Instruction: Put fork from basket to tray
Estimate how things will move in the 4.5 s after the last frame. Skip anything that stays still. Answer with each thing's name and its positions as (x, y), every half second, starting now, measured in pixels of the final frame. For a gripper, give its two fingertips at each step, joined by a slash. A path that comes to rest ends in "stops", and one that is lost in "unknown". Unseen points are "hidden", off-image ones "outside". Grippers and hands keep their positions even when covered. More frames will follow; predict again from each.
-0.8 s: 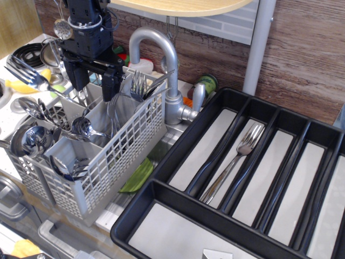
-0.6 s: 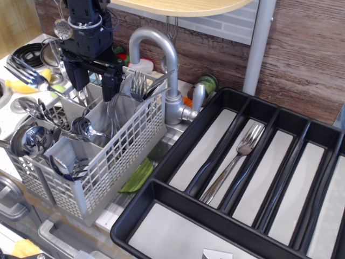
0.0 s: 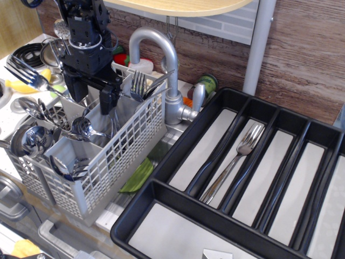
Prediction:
silver fork: (85, 123) (83, 124) (80, 118) (83, 93) (108, 62) (139, 44) (173, 66) (203, 100) (211, 128) (208, 137)
black gripper: (79, 101)/(105, 114) (82, 109)/(96, 117) (77, 103)/(83, 106) (79, 70)/(83, 72) (107, 31)/(111, 32) (140, 5)/(145, 6) (169, 28)/(175, 30) (198, 62)/(203, 65) (205, 96)/(210, 98) (202, 109)/(208, 111)

